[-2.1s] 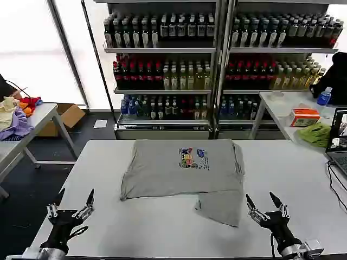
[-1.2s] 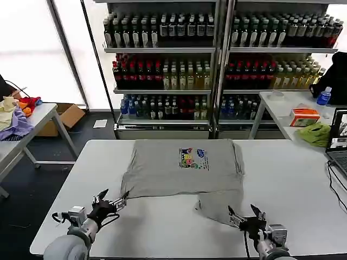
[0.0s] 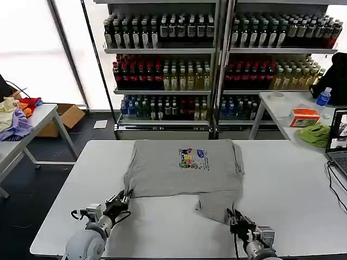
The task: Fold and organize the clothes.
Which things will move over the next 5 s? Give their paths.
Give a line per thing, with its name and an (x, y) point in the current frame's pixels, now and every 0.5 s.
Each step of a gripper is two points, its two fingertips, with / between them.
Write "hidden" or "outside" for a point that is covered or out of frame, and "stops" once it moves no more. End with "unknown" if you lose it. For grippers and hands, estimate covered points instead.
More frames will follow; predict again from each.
gray printed polo shirt: (187, 173) (185, 173) (183, 179) (181, 188) (181, 186) (179, 174) stops
robot's left gripper: (130, 193)/(131, 193) (128, 191)/(128, 191) (122, 199)/(122, 199) (115, 216)/(115, 216) (117, 210)/(117, 210) (122, 186)/(122, 186) (117, 175)/(132, 173) (108, 173)/(124, 172) (110, 187)/(127, 187) (119, 193)/(120, 193) (120, 193)/(120, 193)
robot's right gripper: (228, 211)/(228, 211) (227, 207)/(227, 207) (231, 228)/(231, 228) (229, 235)/(229, 235) (235, 203)/(235, 203) (231, 176)/(231, 176) (211, 172)/(228, 171) (218, 172)/(235, 171) (229, 186)/(247, 185) (233, 193)/(233, 193) (234, 195)/(234, 195)

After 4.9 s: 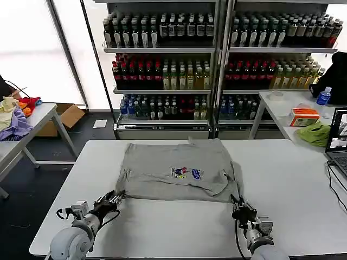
gray printed polo shirt: (180, 172) (181, 174) (183, 190) (185, 197) stops
robot's left gripper: (120, 193)/(120, 193) (119, 197)/(119, 197) (114, 218)/(114, 218) (93, 233)/(113, 232) (85, 205)/(105, 205) (108, 177)/(124, 178) (118, 168)/(133, 170) (122, 165)/(136, 167) (137, 168)/(138, 168) (138, 167)/(138, 167) (139, 162)/(139, 162)
robot's right gripper: (233, 195)/(233, 195) (239, 198)/(239, 198) (247, 215)/(247, 215) (240, 223)/(260, 220) (236, 191)/(254, 187) (217, 161)/(231, 156) (212, 153)/(226, 149) (214, 152)/(220, 151) (215, 154)/(215, 154) (215, 156)/(215, 156) (216, 153)/(216, 153)

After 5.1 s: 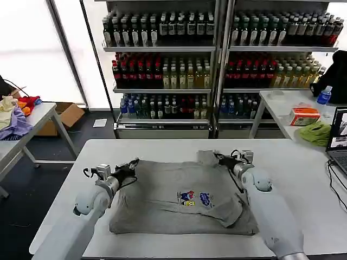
gray printed polo shirt: (185, 197) (185, 199) (186, 207) (187, 211) (187, 211) (187, 211) (188, 211) (173, 211) (145, 210) (135, 210) (137, 209)
robot's left gripper: (139, 161)/(139, 161) (131, 165)/(131, 165) (126, 183)/(126, 183) (115, 202)/(133, 206) (103, 200)/(123, 203) (109, 203)/(128, 203) (125, 210)/(125, 210) (129, 211)/(129, 211) (105, 204)/(105, 204) (50, 188)/(51, 188) (89, 177)/(89, 177)
robot's right gripper: (217, 152)/(217, 152) (232, 160)/(232, 160) (236, 192)/(236, 192) (233, 201)/(250, 199) (250, 199)/(268, 195) (263, 198)/(283, 195) (263, 201)/(282, 198) (264, 202)/(283, 199) (264, 197)/(283, 194) (260, 199)/(279, 196) (257, 201)/(276, 198)

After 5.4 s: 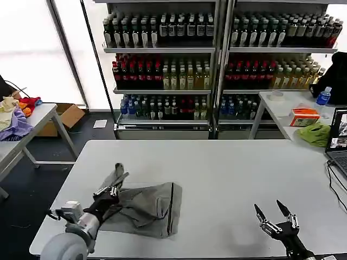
gray printed polo shirt: (139, 208) (140, 210) (141, 210) (141, 210) (141, 210) (141, 210) (142, 210) (143, 210) (118, 205) (60, 193) (79, 194)
robot's left gripper: (121, 179)/(121, 179) (145, 191)/(145, 191) (152, 197)/(169, 199) (154, 191)/(172, 193) (111, 186)/(130, 187) (102, 197)/(120, 196) (118, 203)/(118, 203) (122, 203)/(122, 203) (98, 192)/(98, 192) (43, 172)/(43, 172) (84, 175)/(85, 175)
robot's right gripper: (255, 203)/(273, 200) (253, 205)/(272, 201) (250, 208)/(269, 204) (248, 208)/(267, 204) (249, 208)/(267, 205) (251, 208)/(270, 205) (254, 207)/(272, 204) (254, 206)/(272, 204) (255, 203)/(274, 201) (253, 203)/(272, 201) (256, 203)/(275, 202)

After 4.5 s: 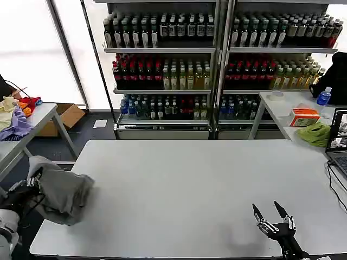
gray printed polo shirt: (60, 193) (79, 194) (137, 201) (159, 205) (161, 205) (164, 204) (167, 203) (189, 200) stops
robot's left gripper: (43, 172)/(43, 172) (84, 175)/(85, 175) (150, 185)/(168, 185) (176, 177)/(195, 180) (133, 164)/(153, 165) (104, 164)/(125, 163) (100, 166)/(121, 165) (102, 167)/(123, 165) (104, 169)/(125, 168) (105, 172)/(125, 171) (107, 175)/(127, 173)
robot's right gripper: (253, 203)/(272, 201) (256, 203)/(275, 202) (246, 207)/(266, 206) (224, 199)/(242, 197) (190, 192)/(205, 191) (188, 198)/(188, 198) (196, 198)/(196, 198) (208, 192)/(224, 191) (222, 185)/(239, 182) (195, 177)/(212, 172) (188, 187)/(204, 183)

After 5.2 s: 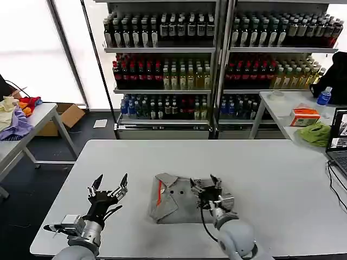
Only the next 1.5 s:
robot's right gripper: (189, 180)/(207, 176) (242, 167)/(261, 166) (266, 176)/(286, 175) (276, 177)/(297, 177)

